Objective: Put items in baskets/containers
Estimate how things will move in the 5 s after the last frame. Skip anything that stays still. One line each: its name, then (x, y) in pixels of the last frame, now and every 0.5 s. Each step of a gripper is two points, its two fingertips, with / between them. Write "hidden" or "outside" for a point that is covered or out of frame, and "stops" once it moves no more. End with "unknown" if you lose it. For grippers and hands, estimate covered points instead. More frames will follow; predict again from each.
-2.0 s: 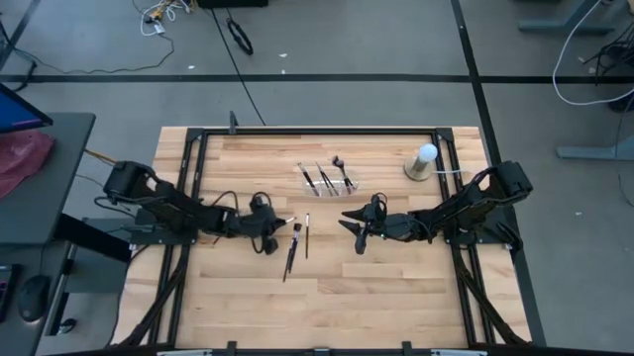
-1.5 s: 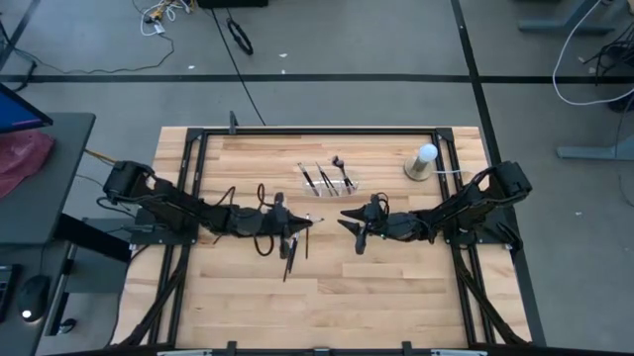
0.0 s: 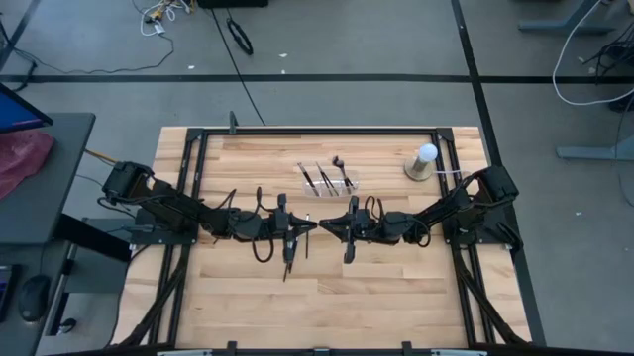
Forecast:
small makeup brush with pale tip: (311, 225) (333, 199) hidden hidden hidden hidden hidden (348, 177) stops
robot's left gripper: (317, 223)/(317, 225) (315, 214)/(317, 229) (313, 216)/(316, 231) (313, 216)/(316, 230) (313, 216)/(316, 230) (313, 216)/(316, 230) (297, 226)/(301, 239) (245, 222)/(254, 231) (226, 219)/(236, 226) (228, 222)/(235, 228) (236, 227)/(237, 228)
robot's right gripper: (320, 224)/(320, 223) (337, 203)/(337, 203) (352, 168)/(352, 167) (347, 170)/(347, 170) (339, 167)/(342, 161) (330, 162)/(336, 151) (326, 229)/(327, 218) (343, 238)/(344, 229) stops

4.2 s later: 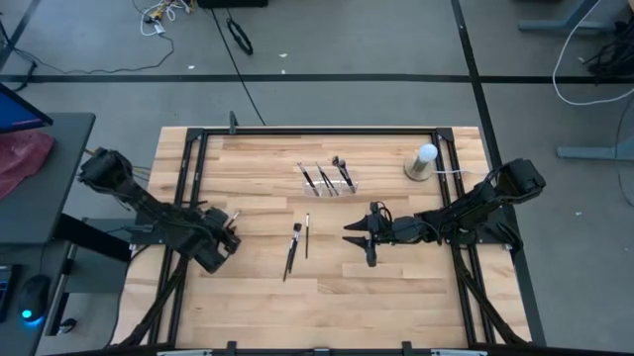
slim makeup brush with brown tip: (227, 227) (230, 229) (237, 232) (261, 234) (284, 236) (308, 237) (317, 210) (325, 187) (322, 178) (319, 179) (315, 179)
robot's left gripper: (227, 221)/(237, 229) (231, 225)/(233, 227) (243, 230)/(243, 231) (270, 232)/(270, 232) (300, 235)/(301, 235) (314, 236)/(314, 236) (313, 231)/(315, 236) (311, 223)/(315, 238) (306, 226)/(311, 238) stops
robot's right gripper: (343, 238)/(344, 228) (343, 238)/(344, 228) (343, 238)/(344, 228) (342, 236)/(343, 227) (318, 241)/(319, 225) (315, 237)/(316, 228) (319, 229)/(319, 228) (324, 183)/(325, 183) (318, 172)/(318, 171) (317, 176)/(317, 175) (312, 172)/(313, 169)

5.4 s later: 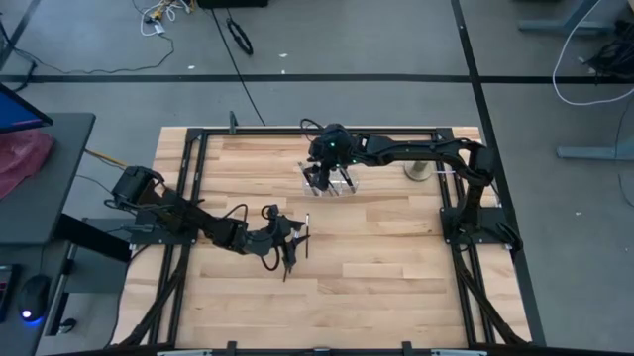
slim black brush with silver ferrule: (288, 260) (288, 260) (288, 260) (286, 259) (282, 258) (278, 256) (277, 255) (277, 254) (276, 254) (275, 251) (273, 248)
robot's left gripper: (306, 224)/(310, 235) (305, 225)/(309, 236) (289, 247)/(294, 258) (285, 257)/(291, 267) (279, 256)/(285, 266) (267, 252)/(272, 263) (268, 246)/(275, 256) (272, 249)/(279, 260) (274, 249)/(280, 258) (272, 243)/(277, 251) (274, 240)/(275, 242)
robot's right gripper: (305, 170)/(309, 162) (301, 189)/(303, 180) (338, 231)/(340, 225) stops

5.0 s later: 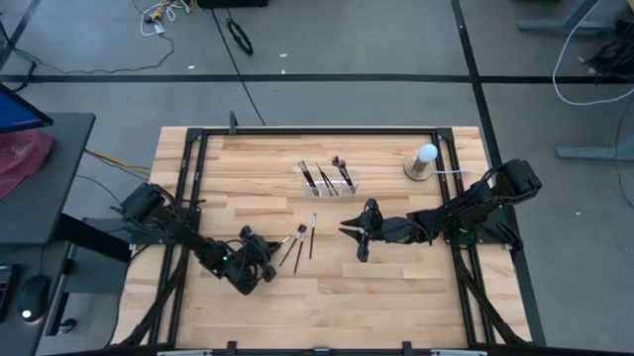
slim black brush with silver ferrule: (273, 248) (273, 248) (287, 234) (312, 241) (317, 242) (317, 242) (323, 220) (328, 197) (333, 178) stops
robot's left gripper: (274, 240)/(275, 242) (275, 241)/(276, 242) (294, 232)/(294, 232) (322, 239)/(322, 240) (323, 240)/(323, 241) (323, 239)/(324, 240) (322, 233)/(323, 239) (306, 222)/(312, 234) (302, 219)/(307, 228) stops
robot's right gripper: (339, 229)/(340, 224) (339, 229)/(340, 224) (338, 230)/(340, 225) (327, 241)/(329, 226) (329, 245)/(329, 232) (328, 242)/(328, 237) (329, 235)/(329, 235) (350, 188)/(350, 187) (333, 175)/(334, 175) (336, 178)/(336, 177) (335, 180)/(336, 179)

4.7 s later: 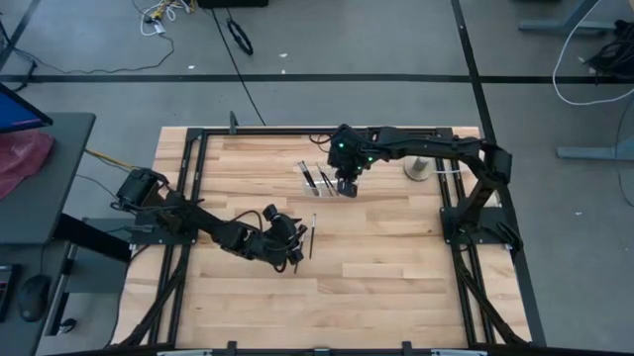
makeup brush with wide black head: (292, 245) (292, 245) (292, 245) (292, 245) (292, 245) (292, 244) (291, 244) (292, 241) (295, 234) (297, 227) (306, 224)
robot's left gripper: (302, 219)/(307, 228) (302, 218)/(307, 227) (302, 218)/(307, 227) (302, 218)/(307, 227) (299, 229)/(304, 239) (288, 242)/(294, 251) (286, 235)/(294, 244) (285, 232)/(289, 239) (288, 232)/(289, 232) (290, 222)/(291, 223) (310, 219)/(311, 220)
robot's right gripper: (337, 177)/(337, 177) (333, 179)/(334, 177) (326, 174)/(327, 166) (320, 165)/(324, 156) (333, 213)/(335, 206) (343, 235)/(344, 230) (342, 232)/(343, 227) (341, 232)/(342, 227) stops

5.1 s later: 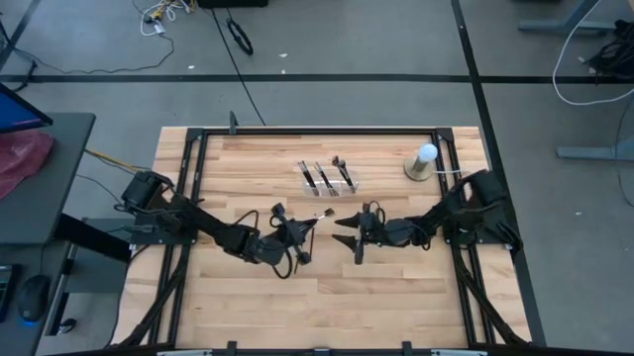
makeup brush with wide black head: (312, 224) (316, 227) (316, 227) (326, 213) (336, 199) (346, 185) (344, 181) stops
robot's left gripper: (315, 220)/(316, 221) (319, 224)/(320, 225) (319, 224)/(320, 226) (320, 224)/(320, 226) (321, 223)/(324, 230) (312, 221)/(319, 235) (311, 221)/(318, 233) (311, 220)/(318, 233) (311, 220)/(318, 233) (310, 225)/(316, 238) (295, 246)/(302, 258)
robot's right gripper: (332, 235)/(335, 222) (321, 236)/(323, 224) (322, 229)/(324, 221) (324, 224)/(326, 218) (325, 220)/(326, 220) (347, 187)/(347, 187) (347, 166)/(347, 165) (343, 173)/(343, 172) (343, 172)/(347, 166) (342, 189)/(346, 180) (353, 240)/(353, 233)

